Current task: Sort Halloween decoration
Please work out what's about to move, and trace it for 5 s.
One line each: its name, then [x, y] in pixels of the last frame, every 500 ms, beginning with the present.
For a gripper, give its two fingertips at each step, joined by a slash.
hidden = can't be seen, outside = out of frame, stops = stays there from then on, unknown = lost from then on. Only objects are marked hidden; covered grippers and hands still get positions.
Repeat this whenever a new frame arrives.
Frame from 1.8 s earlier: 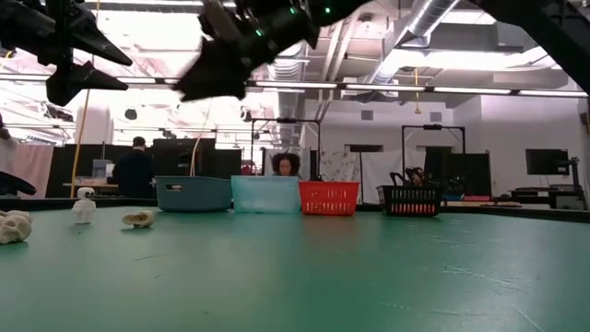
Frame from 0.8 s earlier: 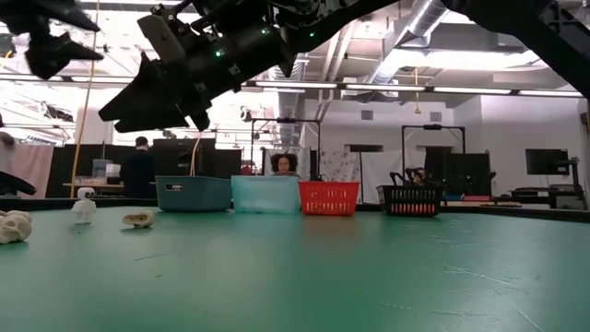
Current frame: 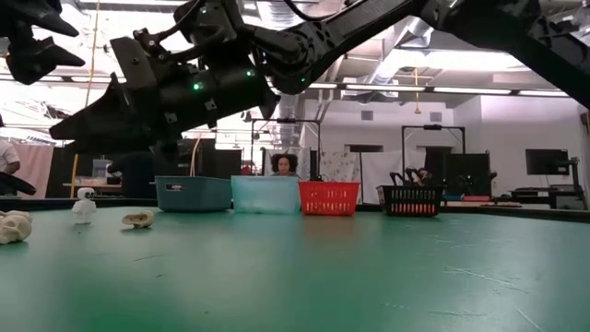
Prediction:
white skeleton figure: [84, 206] [84, 206] hidden hidden hidden hidden hidden hidden hidden [36, 210] [58, 220]
robot's left gripper: [83, 62]/[79, 36] [81, 69]/[78, 45] [81, 73]/[79, 50] [81, 77]/[80, 56] [81, 78]/[80, 56] [74, 104]/[76, 99] [55, 128]/[55, 128] outside outside [5, 211]/[5, 211] [220, 129]/[220, 129]
robot's right gripper: [56, 125]/[71, 138] [64, 154]/[78, 161] [60, 200]/[76, 204] [55, 181]/[72, 186] [46, 141]/[59, 145] outside/[158, 5] outside outside outside outside outside

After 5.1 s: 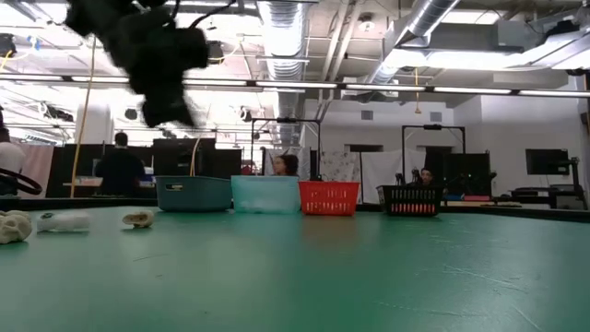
white skeleton figure: [64, 222] [65, 222] [69, 222] [79, 222] [89, 222] [91, 222] [169, 220] [188, 219] stops
beige animal skull: [138, 219] [138, 219] [138, 219] [138, 219] [138, 219] [138, 219] [210, 215] [231, 214] [235, 214] stops
robot's left gripper: [200, 127]/[200, 127] [54, 163]/[54, 163] [45, 207]/[45, 207] [186, 150]/[186, 150] [62, 185]/[62, 185] [67, 211]/[67, 211] [199, 201]/[199, 201] [231, 100]/[231, 100] outside outside outside
robot's right gripper: outside outside outside outside outside outside outside outside outside outside [267, 70]/[268, 78]

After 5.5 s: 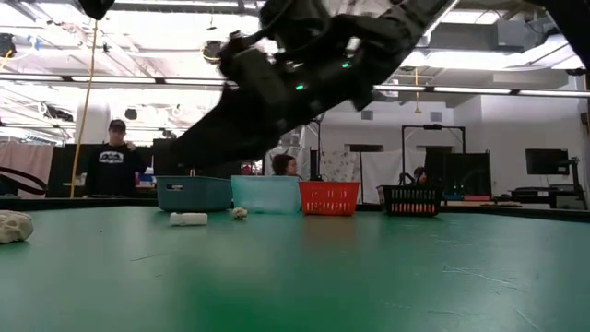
white skeleton figure: [188, 219] [188, 219] [187, 219] [190, 218] [209, 178] [234, 119] hidden hidden hidden hidden hidden
robot's right gripper: [175, 147]/[184, 160] [183, 217]/[191, 216] [189, 251]/[194, 245] [200, 250]/[202, 248] [197, 171]/[198, 171] [245, 118]/[246, 118] [277, 145]/[277, 145] [280, 147]/[283, 148] [275, 146]/[280, 148] [243, 124]/[250, 133] [213, 165]/[222, 168]

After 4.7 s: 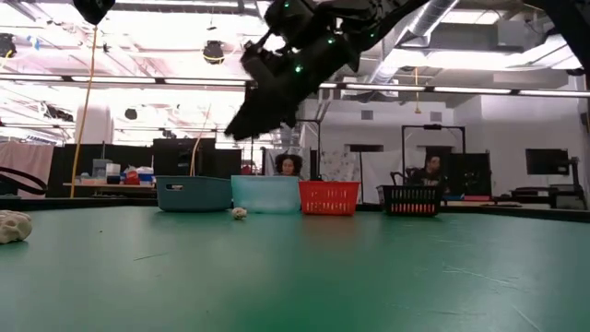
beige animal skull: [239, 214] [239, 214] [239, 214] [239, 214] [236, 214] [232, 214] [275, 204] [348, 200] [494, 229] [578, 246] [573, 244]
robot's left gripper: outside outside outside [148, 10]/[148, 10] [145, 41]/[145, 41] [142, 65]/[142, 65] stops
robot's right gripper: [227, 131]/[234, 136] [214, 175]/[224, 176] [223, 153]/[233, 157] [224, 177]/[236, 179] [213, 226]/[227, 227] [224, 279]/[234, 279] [223, 205]/[227, 206] [220, 145]/[223, 147] outside outside [458, 55]/[459, 58]

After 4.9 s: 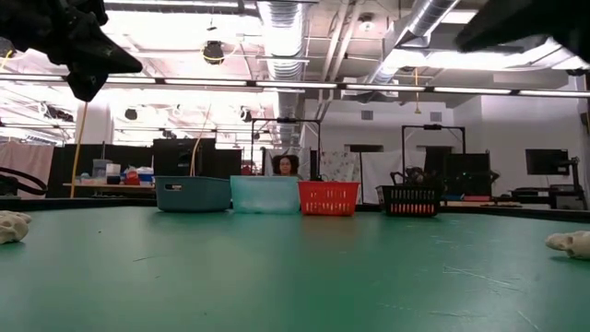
robot's left gripper: [140, 66]/[140, 66] [141, 67]/[141, 67] [144, 72]/[144, 72] [141, 81]/[141, 81] [141, 82]/[141, 82] [142, 78]/[142, 78] [142, 75]/[142, 75] [141, 75]/[141, 75] [140, 78]/[140, 78] [137, 84]/[137, 84] [137, 86]/[137, 86]
robot's right gripper: [462, 41]/[462, 42] [489, 189]/[486, 192] [588, 233]/[576, 234] [522, 278]/[524, 270] [537, 310]/[540, 307] [446, 210]/[450, 211] [259, 128]/[264, 130] [231, 103]/[235, 106] [194, 131]/[197, 133] [187, 136]/[200, 144] [244, 39]/[245, 53]

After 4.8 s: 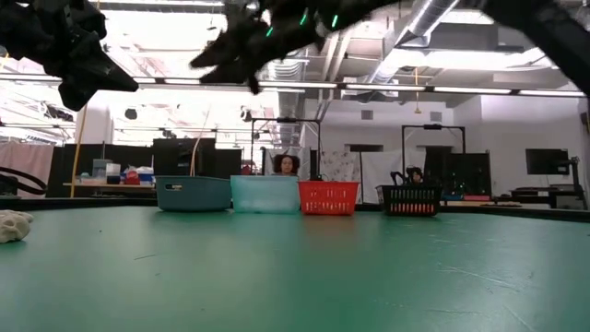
small beige skull: [16, 219] [16, 219] [16, 219] [16, 219] [16, 219] [18, 219] [58, 217] [58, 217] [59, 217] [68, 216] [85, 212]
robot's left gripper: [136, 85]/[136, 85] [138, 86]/[138, 86] [139, 87]/[139, 87] [133, 99]/[133, 99] [132, 101]/[132, 101] [130, 104]/[130, 104] [130, 103]/[130, 103] [131, 103]/[131, 103] [130, 104]/[130, 104] [130, 105]/[130, 105] [135, 95]/[135, 95]
robot's right gripper: [191, 68]/[198, 82] [294, 38]/[292, 51] [202, 64]/[206, 76] [42, 100]/[71, 117] outside/[1, 153] outside/[7, 203] outside/[25, 196] [31, 174]/[70, 181] [44, 263]/[82, 258] [58, 293]/[70, 291] [88, 208]/[95, 208]

